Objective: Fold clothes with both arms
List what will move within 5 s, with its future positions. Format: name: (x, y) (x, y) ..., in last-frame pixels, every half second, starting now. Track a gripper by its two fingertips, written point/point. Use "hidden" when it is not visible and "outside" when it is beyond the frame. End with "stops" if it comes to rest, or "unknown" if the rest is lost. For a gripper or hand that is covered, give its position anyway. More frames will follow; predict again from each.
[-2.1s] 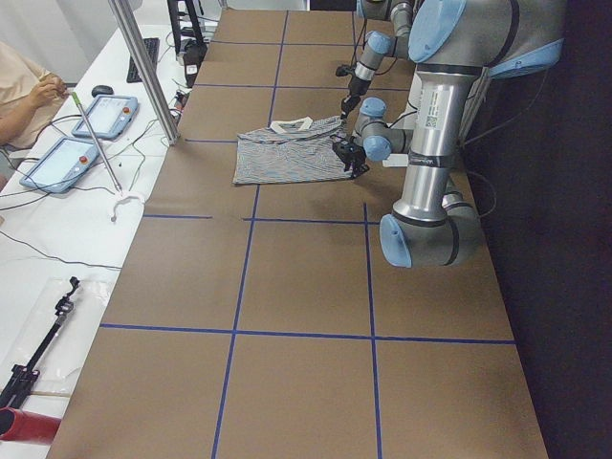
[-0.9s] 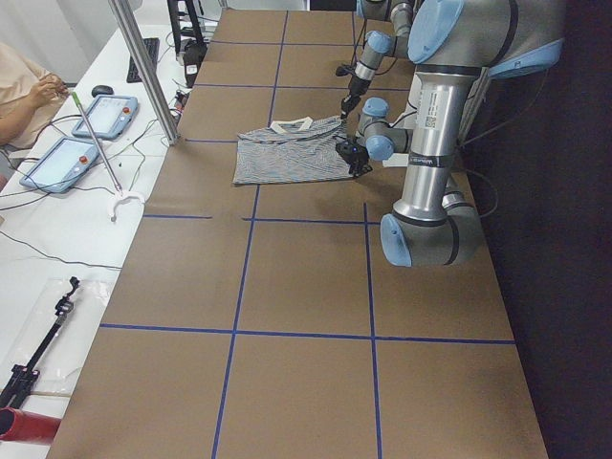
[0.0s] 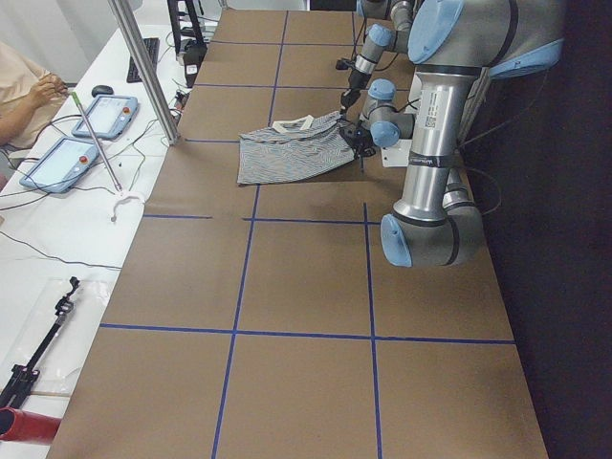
robot's left gripper: (357, 156)/(356, 156) (343, 137)/(343, 137) (307, 147)/(307, 147) (269, 166)/(269, 165) (239, 184)/(236, 175) (240, 169)/(238, 159) (247, 172)/(246, 165) (247, 170)/(247, 169) stops
robot's right gripper: (342, 115)/(342, 115) (327, 104)/(327, 104) (295, 107)/(295, 107) (268, 125)/(269, 124) (236, 127)/(244, 124) (233, 109)/(246, 105) (248, 83)/(258, 80) (287, 94)/(297, 90) (302, 112)/(305, 110) (295, 119)/(295, 119) (290, 120)/(290, 120)

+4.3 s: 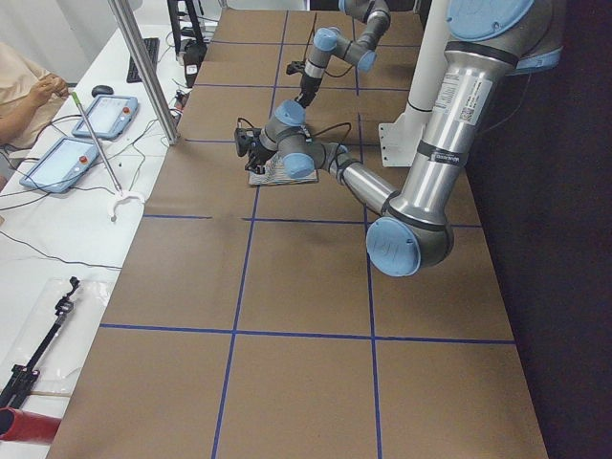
robot's right gripper: (299, 117)/(299, 117) (292, 120)/(292, 120) (287, 123)/(287, 123) (289, 116)/(289, 116) (301, 114)/(301, 114) (298, 117)/(298, 117) (294, 120)/(294, 120) (293, 123)/(293, 123) stops

